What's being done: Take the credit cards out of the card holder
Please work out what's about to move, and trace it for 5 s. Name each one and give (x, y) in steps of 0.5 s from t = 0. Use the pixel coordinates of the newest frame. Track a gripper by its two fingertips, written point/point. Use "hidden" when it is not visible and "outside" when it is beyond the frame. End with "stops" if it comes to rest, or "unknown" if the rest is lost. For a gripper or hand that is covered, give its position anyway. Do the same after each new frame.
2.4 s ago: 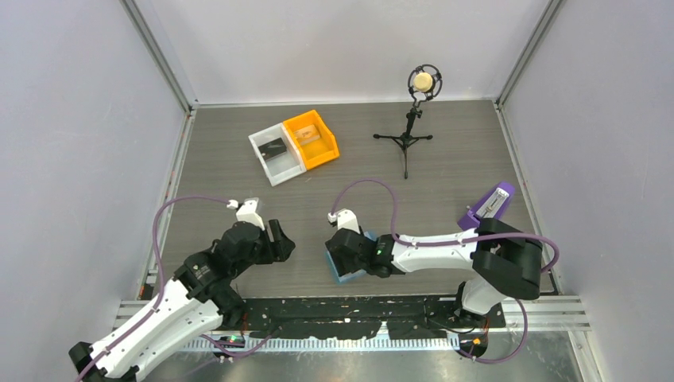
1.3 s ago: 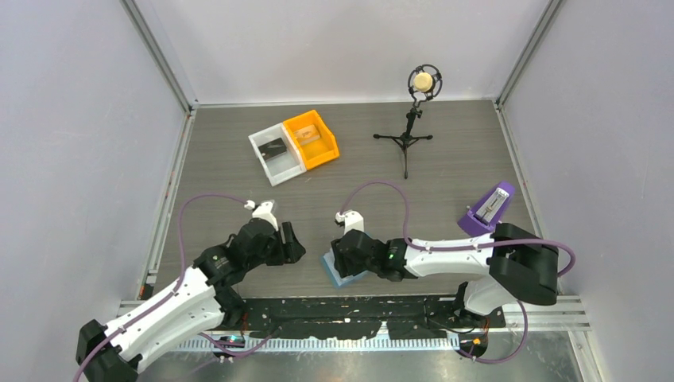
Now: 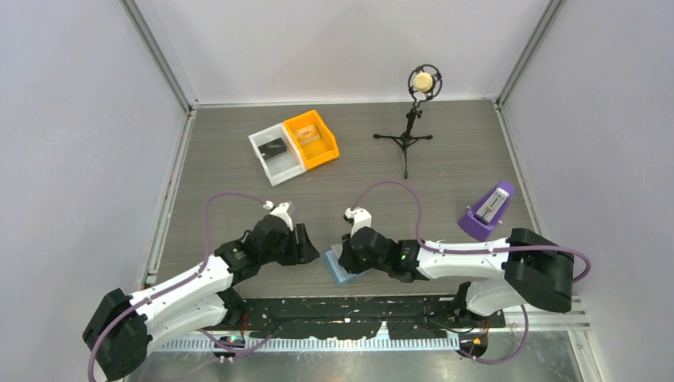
robot's left gripper: (304, 254)/(318, 253) (319, 251)/(329, 249) (324, 249)/(331, 247) (324, 252)/(331, 250) (325, 252)/(332, 250) (326, 252)/(333, 250) (325, 252)/(332, 250) (311, 246)/(319, 243) (309, 248)/(318, 245) (312, 251)/(321, 249) (325, 250)/(333, 249)
robot's right gripper: (340, 261)/(343, 260) (340, 261)/(343, 260) (340, 261)/(343, 260) (339, 262)/(344, 260) (340, 262)/(343, 260) (343, 262)/(346, 261) (345, 262)/(354, 258) stops

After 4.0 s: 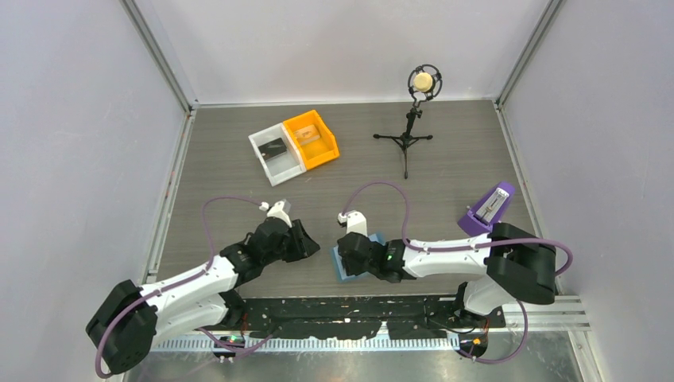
robot's left gripper: (309, 248)/(318, 246) (312, 251)/(321, 250) (326, 250)/(334, 249) (339, 247)/(344, 247) (353, 247)/(358, 245) (369, 254)/(373, 253) (371, 257)/(375, 256) (339, 246)/(346, 245) (328, 255)/(335, 254) (330, 258)/(337, 257) (338, 251)/(345, 250)
robot's right gripper: (344, 262)/(351, 259) (346, 262)/(352, 260) (349, 260)/(354, 258) (349, 259)/(354, 258) (348, 260)/(358, 258) (366, 258)/(379, 255) (374, 253)/(380, 251) (369, 263)/(375, 262) (357, 253)/(362, 251) (361, 250)/(368, 249) (366, 250)/(374, 250)

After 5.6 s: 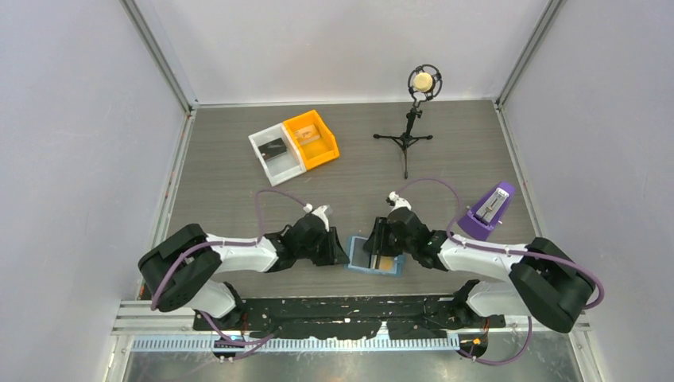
black credit card: (362, 253) (357, 261) (358, 260) (359, 259) (360, 259) (362, 256) (366, 253) (370, 251) (373, 247) (375, 240) (373, 233)
robot's left gripper: (344, 260)/(349, 260) (331, 265)/(336, 264) (345, 256)/(347, 255) (345, 258)/(347, 258) (346, 258)/(348, 258) (347, 258)/(349, 258) (348, 256)/(350, 256) (348, 256)/(350, 256) (347, 256)/(350, 255) (336, 249)/(348, 251) (348, 240)/(360, 251)
robot's right gripper: (364, 247)/(373, 247) (356, 248)/(364, 245) (359, 250)/(366, 248) (362, 252)/(368, 250) (361, 252)/(367, 250) (366, 249)/(367, 249) (373, 246)/(374, 246) (374, 246)/(374, 246) (382, 240)/(382, 240) (383, 235)/(383, 235) (381, 229)/(381, 229)

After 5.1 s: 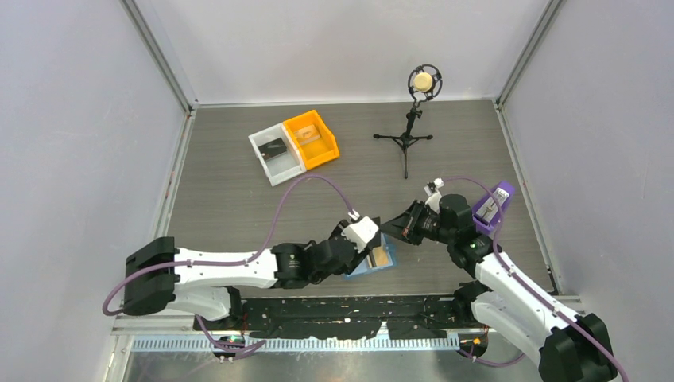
black credit card: (373, 232) (373, 231) (373, 233) (369, 229) (366, 241) (368, 259) (368, 270) (370, 273) (371, 273) (367, 266) (359, 244)
robot's left gripper: (350, 239)/(362, 251) (356, 234)/(367, 248) (360, 240)/(361, 242) (359, 241)/(360, 242) (354, 253)/(355, 254) (357, 272)/(358, 272) (356, 283)/(356, 283) (356, 281)/(356, 282) (355, 282)/(356, 282) (354, 282)/(354, 282) (334, 245)/(346, 257)
robot's right gripper: (381, 228)/(381, 228) (380, 226)/(380, 227) (379, 226)/(380, 227) (383, 222)/(390, 225) (386, 225)/(392, 219) (374, 241)/(375, 235) (363, 261)/(363, 256) (362, 259)/(363, 251) (361, 262)/(361, 256) (356, 261)/(356, 260) (353, 228)/(353, 228)

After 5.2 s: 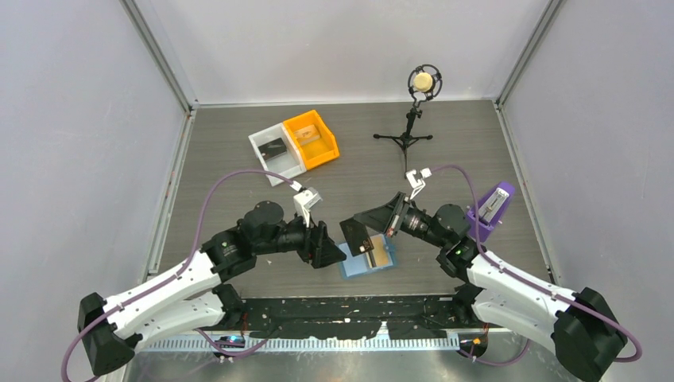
black credit card: (356, 236) (361, 221) (365, 214) (363, 218) (358, 227) (358, 225) (366, 205) (370, 199) (367, 197) (347, 183) (301, 160)
robot's left gripper: (334, 243)/(346, 255) (340, 235)/(352, 243) (350, 229)/(359, 233) (355, 233)/(355, 233) (338, 234)/(338, 234) (331, 222)/(337, 225) (340, 215)/(348, 217) (356, 204)/(360, 204) (358, 203)/(359, 203) (340, 194)/(340, 194) (286, 160)/(286, 160)
robot's right gripper: (355, 216)/(355, 216) (366, 202)/(366, 202) (371, 196)/(370, 196) (373, 202)/(373, 202) (370, 222)/(370, 222) (372, 221)/(372, 221) (383, 200)/(383, 200) (386, 199)/(386, 199) (386, 200)/(386, 201) (393, 202)/(394, 208) (386, 213)/(393, 214)

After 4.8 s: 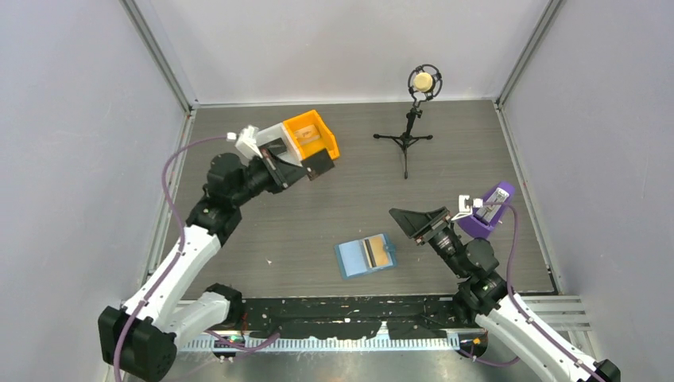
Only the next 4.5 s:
black credit card: (318, 164) (273, 155) (268, 143) (270, 141) (271, 140) (272, 142) (272, 144) stops
robot's left gripper: (306, 170)/(307, 169) (265, 158)/(265, 158) (260, 140)/(260, 139) (263, 140)/(264, 139) (263, 136)/(263, 135) (264, 140)/(264, 139) (262, 140)/(264, 138) (256, 136)/(263, 130) (261, 154)/(269, 147) (306, 217)/(315, 213)
robot's right gripper: (390, 210)/(395, 213) (381, 218)/(390, 218) (379, 218)/(392, 219) (373, 215)/(388, 218) (373, 213)/(389, 216) (374, 212)/(389, 215) (375, 212)/(391, 215) (378, 210)/(396, 212) (373, 224)/(395, 224) (376, 241)/(385, 240)

